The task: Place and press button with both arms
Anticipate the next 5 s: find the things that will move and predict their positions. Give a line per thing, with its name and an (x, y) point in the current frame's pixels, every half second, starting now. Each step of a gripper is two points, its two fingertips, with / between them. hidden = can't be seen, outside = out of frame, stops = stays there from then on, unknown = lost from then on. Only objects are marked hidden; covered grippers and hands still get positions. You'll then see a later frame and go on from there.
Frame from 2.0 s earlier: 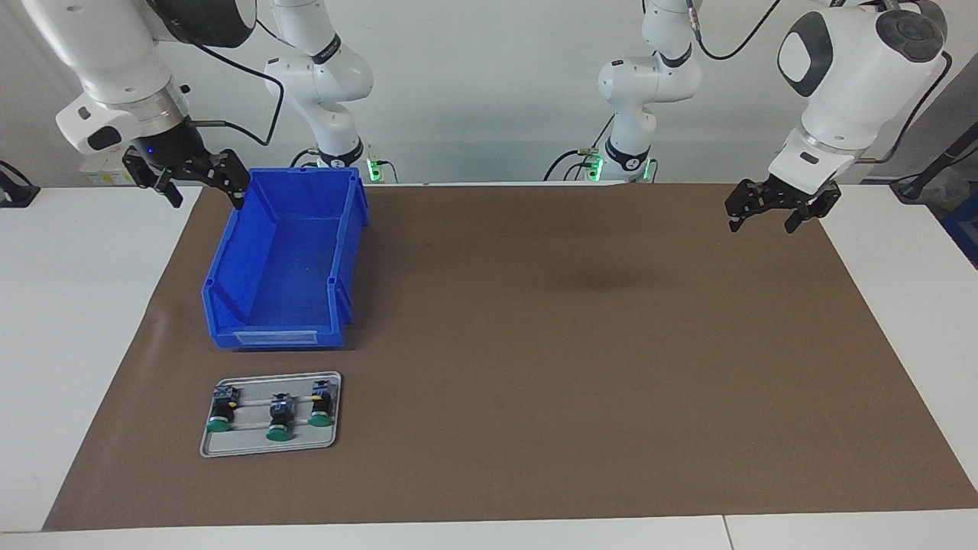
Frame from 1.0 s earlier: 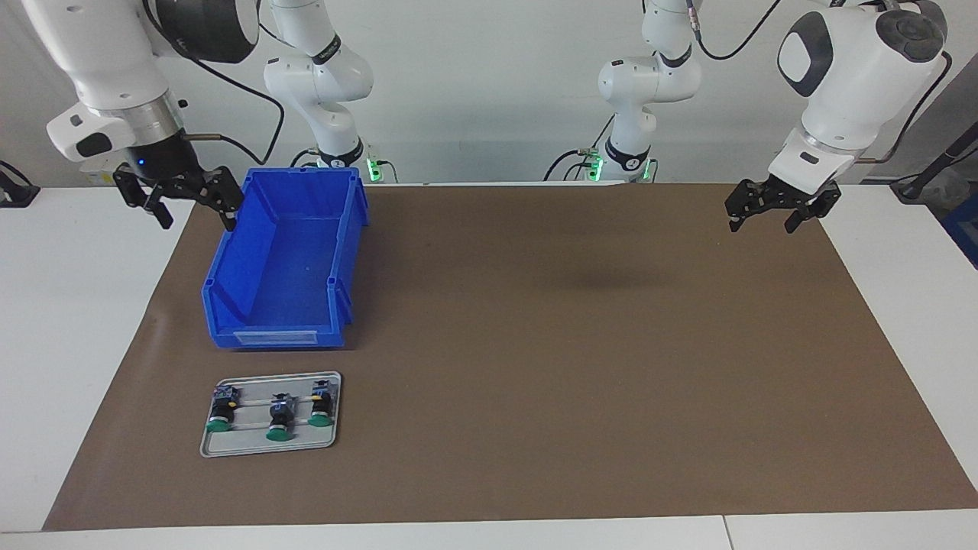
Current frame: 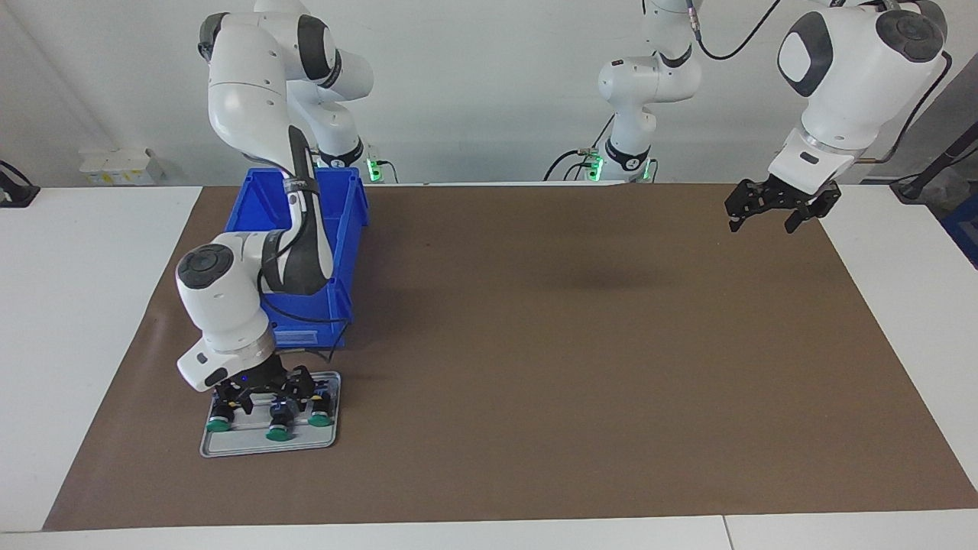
green-capped push button: (280, 417) (280, 417) (279, 417) (275, 415) (293, 392) (334, 351) (395, 325) (477, 315) (559, 305) (574, 306) (579, 308)
robot's left gripper: (737, 227)/(789, 227) (737, 227)/(789, 227) (737, 227)/(789, 227) (737, 227)/(789, 227) (737, 227)/(789, 227) (737, 227)/(789, 227) (737, 227)/(789, 227) (737, 227)/(789, 227) (731, 227)/(784, 227) (731, 228)/(783, 229) (714, 228)/(767, 240)
robot's right gripper: (250, 409)/(300, 407) (249, 414)/(294, 410) (258, 416)/(292, 413) (269, 416)/(286, 414) (265, 399)/(281, 402) (298, 335)/(306, 347) (422, 314)/(425, 327) (519, 303)/(521, 316) (572, 304)/(574, 315) (584, 300)/(586, 311) (585, 300)/(588, 314)

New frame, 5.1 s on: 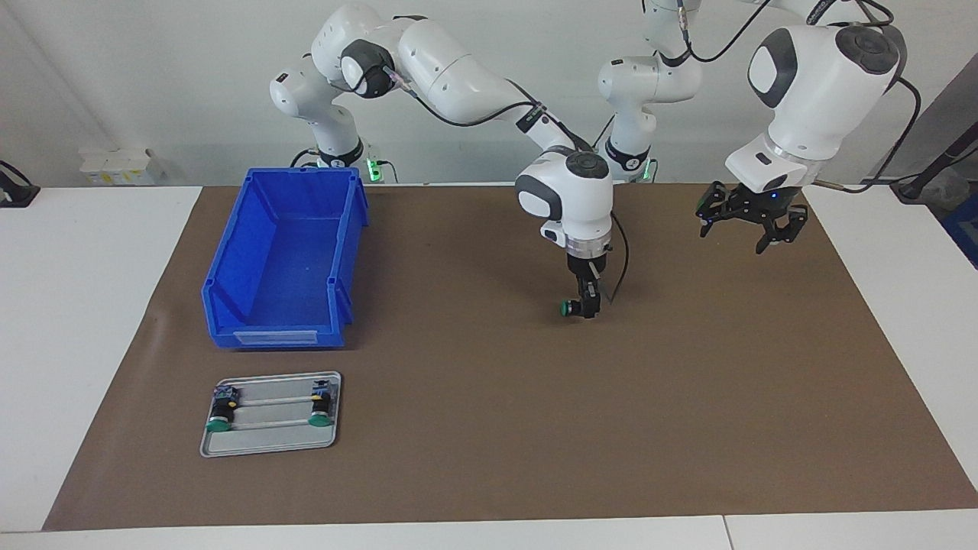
robot's left gripper: (707, 233)/(759, 248) (654, 246)/(696, 272) (611, 261)/(639, 292) (595, 274)/(615, 303) (570, 286)/(586, 316) (561, 287)/(576, 318) (559, 290)/(572, 318) (564, 304)/(567, 310) (567, 310)/(569, 313) stops
robot's right gripper: (584, 296)/(589, 317) (578, 289)/(590, 318) (511, 290)/(533, 318) (384, 307)/(417, 329) (238, 293)/(278, 310) (177, 211)/(225, 224) (178, 204)/(231, 212) (199, 203)/(252, 210) (212, 202)/(265, 209) (209, 203)/(263, 209) (204, 203)/(257, 209)

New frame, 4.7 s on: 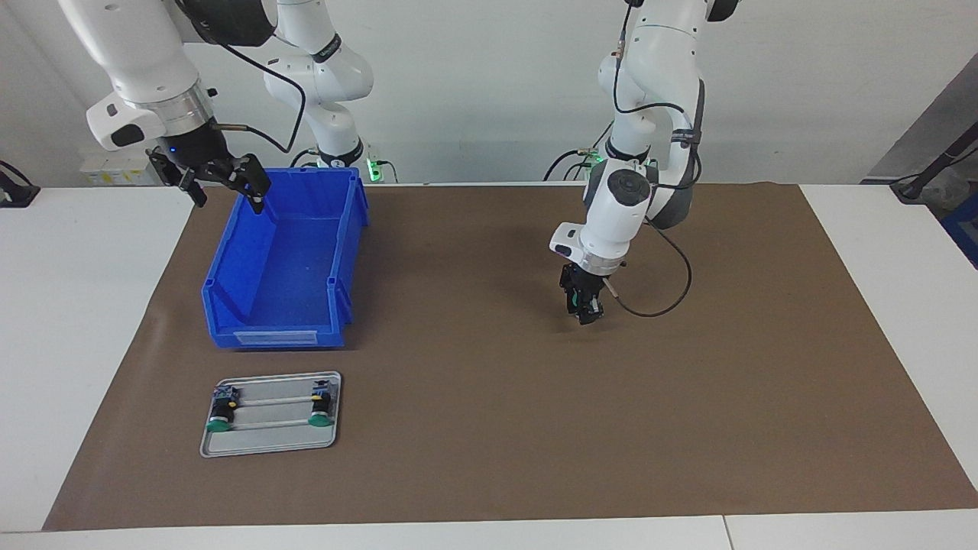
robot's left gripper: (571, 312)/(572, 314) (571, 312)/(572, 314) (574, 313)/(575, 315) (578, 314)/(580, 317) (579, 314)/(581, 317) (588, 313)/(589, 315) (653, 299)/(655, 301) (685, 285)/(688, 287) (666, 282)/(686, 290) (618, 279)/(658, 294) (618, 284)/(623, 286)

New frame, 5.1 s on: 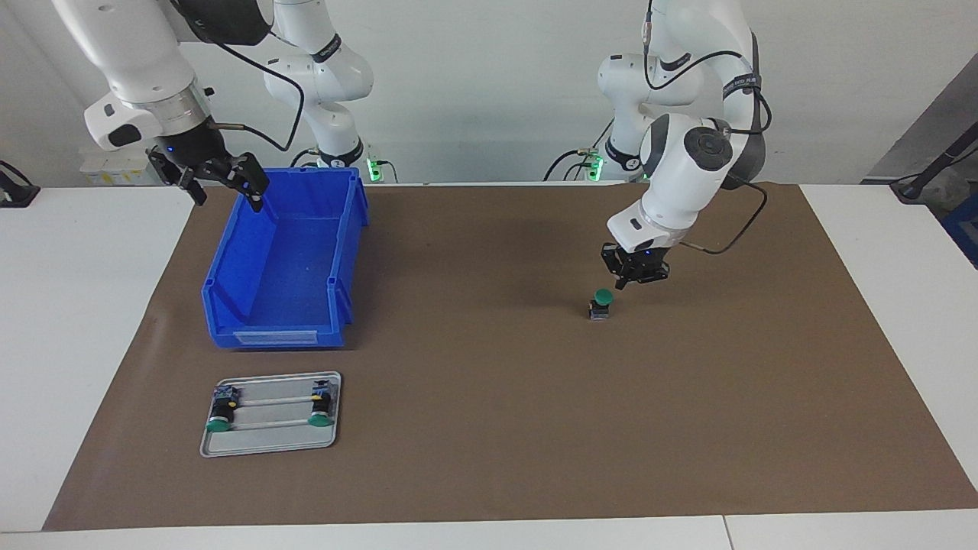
robot's left gripper: (620, 285)/(620, 285) (608, 287)/(608, 287) (601, 284)/(601, 284) (600, 284)/(600, 284) (596, 285)/(597, 285) (599, 279)/(599, 279) (599, 290)/(600, 290) stops

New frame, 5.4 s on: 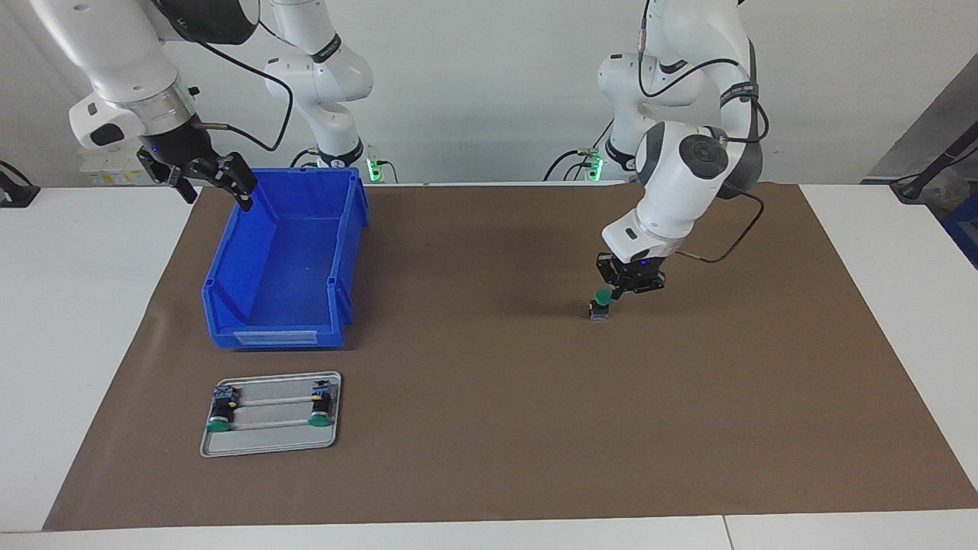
green-capped push button: (601, 304) (601, 304) (601, 304) (601, 304) (601, 304) (601, 304) (599, 305) (583, 314) (442, 305) (300, 279) (286, 275)
robot's left gripper: (616, 295)/(616, 295) (698, 279)/(699, 279) (726, 250)/(726, 250) (731, 240)/(750, 242) (719, 236)/(774, 244) (721, 237)/(775, 244) (721, 238)/(776, 243) (721, 238)/(775, 243) (721, 238)/(775, 242) (728, 240)/(782, 241) (722, 247)/(776, 248)
robot's right gripper: (195, 199)/(247, 206) (225, 207)/(280, 210) (404, 254)/(455, 252) (541, 284)/(587, 279) (576, 294)/(620, 289) (583, 298)/(625, 292) (591, 302)/(614, 299) (578, 311)/(598, 310) (433, 302)/(456, 303) (284, 271)/(306, 271) (268, 265)/(287, 263)

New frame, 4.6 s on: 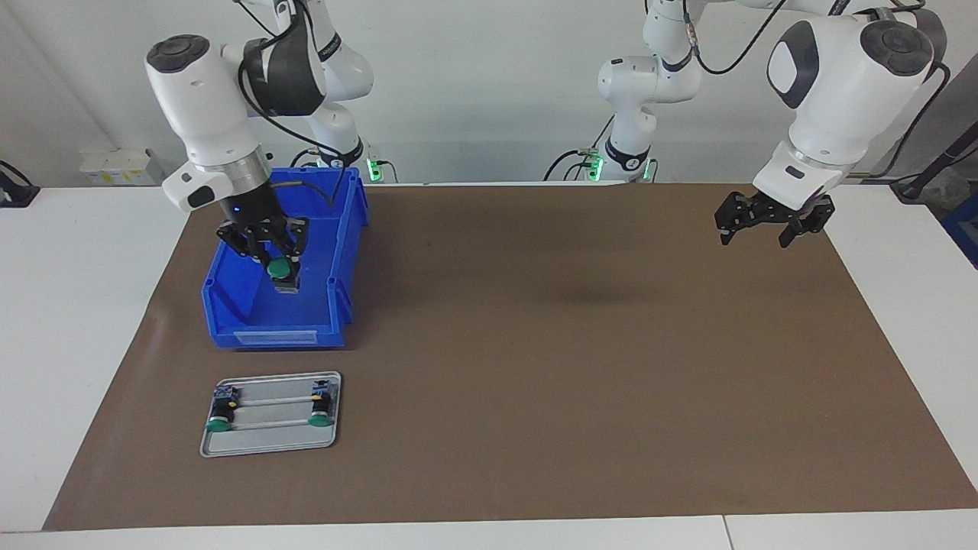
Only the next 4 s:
green-capped push button: (283, 275) (287, 275) (291, 278) (296, 284) stops
robot's left gripper: (728, 240)/(783, 241) (721, 247)/(774, 248) (719, 245)/(772, 247) (721, 242)/(774, 244) (742, 234)/(796, 233) (743, 228)/(798, 228) (738, 230)/(792, 231) (729, 230)/(782, 232) (739, 231)/(791, 231)
robot's right gripper: (274, 270)/(296, 270) (270, 265)/(290, 264) (286, 276)/(303, 274) (288, 281)/(305, 279) (269, 280)/(309, 276) (251, 270)/(295, 269) (231, 245)/(281, 248) (188, 195)/(245, 201) (195, 201)/(252, 204)

